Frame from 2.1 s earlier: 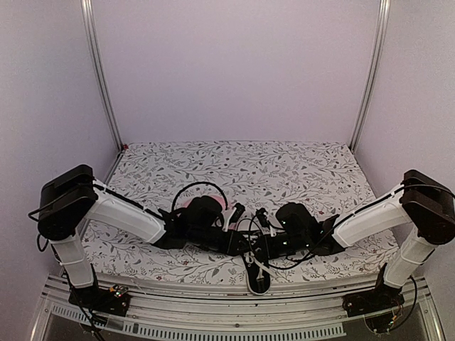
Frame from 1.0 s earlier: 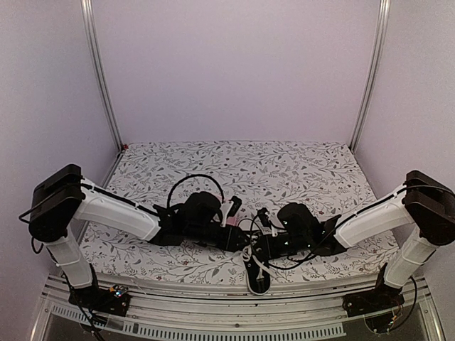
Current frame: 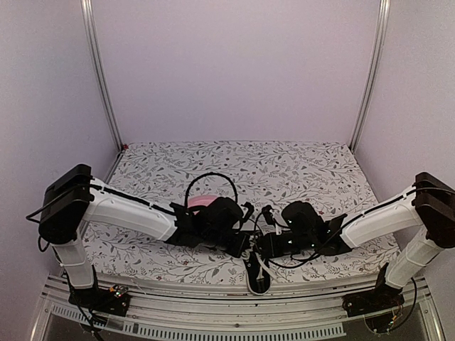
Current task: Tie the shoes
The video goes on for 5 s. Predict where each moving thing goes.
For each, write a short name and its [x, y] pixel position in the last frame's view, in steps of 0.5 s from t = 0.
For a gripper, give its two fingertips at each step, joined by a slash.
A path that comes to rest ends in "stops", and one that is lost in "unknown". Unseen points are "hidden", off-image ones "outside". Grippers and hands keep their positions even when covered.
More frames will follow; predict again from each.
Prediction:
robot's left gripper: [248, 245]/[248, 246] [246, 244]/[249, 245] [236, 235]/[245, 237] [240, 245]/[245, 246] [246, 245]/[252, 246] [249, 249]/[254, 250] [251, 250]/[251, 250] [247, 249]/[247, 249] [246, 249]/[246, 249] [246, 248]/[246, 248] [245, 243]/[245, 243]
robot's right gripper: [255, 247]/[255, 247] [255, 248]/[255, 248] [254, 248]/[255, 248] [254, 248]/[255, 248] [254, 248]/[255, 248] [254, 248]/[255, 248] [254, 248]/[255, 248] [258, 245]/[265, 244] [251, 256]/[260, 251] [254, 250]/[255, 250] [257, 243]/[258, 243]

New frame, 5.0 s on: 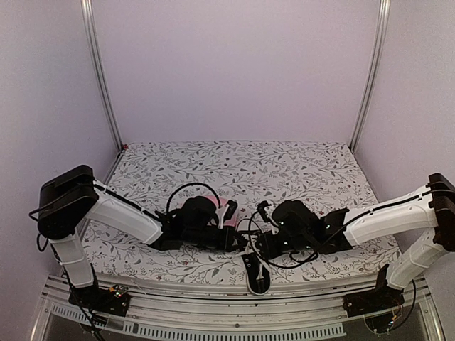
robot's left gripper: [245, 243]/[245, 243] [245, 240]/[245, 240] [245, 245]/[245, 245] [237, 249]/[241, 249] [235, 247]/[240, 247] [239, 245]/[245, 245] [243, 246]/[248, 246] [245, 246]/[245, 246] [236, 246]/[236, 246] [222, 248]/[222, 248] [218, 249]/[218, 249]
robot's right gripper: [257, 243]/[258, 243] [259, 240]/[260, 240] [257, 244]/[257, 244] [256, 248]/[256, 248] [255, 249]/[256, 248] [258, 250]/[259, 250] [258, 253]/[258, 253] [260, 244]/[261, 243] [267, 236]/[268, 236] [275, 237]/[276, 237] [280, 238]/[280, 238]

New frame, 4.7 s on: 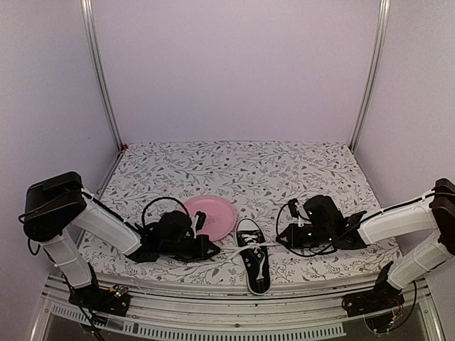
robot's left gripper: [218, 250]/[219, 250] [216, 249]/[221, 248] [208, 227]/[220, 228] [221, 227]/[232, 230] [221, 227]/[232, 231] [221, 232]/[232, 235] [229, 244]/[239, 247] [232, 248]/[242, 251] [237, 246]/[245, 248] [240, 246]/[244, 247] [241, 246]/[242, 246]
robot's right gripper: [278, 238]/[278, 238] [276, 238]/[283, 239] [275, 238]/[283, 238] [262, 247]/[268, 246] [263, 245]/[265, 245] [271, 245]/[272, 245] [281, 252]/[282, 252] [290, 255]/[290, 256] [295, 257]/[298, 257] [288, 242]/[300, 244] [274, 240]/[284, 241]

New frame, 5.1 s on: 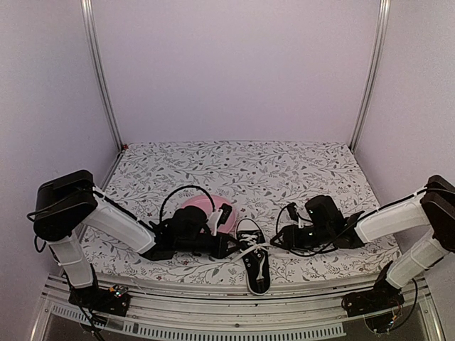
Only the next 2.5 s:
robot's left gripper: [242, 246]/[242, 246] [242, 246]/[242, 246] [230, 249]/[230, 249] [222, 252]/[222, 252] [214, 229]/[229, 232] [126, 179]/[145, 171]
robot's right gripper: [271, 242]/[281, 244] [268, 242]/[272, 244] [280, 238]/[280, 239] [293, 242]/[293, 242] [283, 229]/[297, 231] [314, 185]/[335, 192]

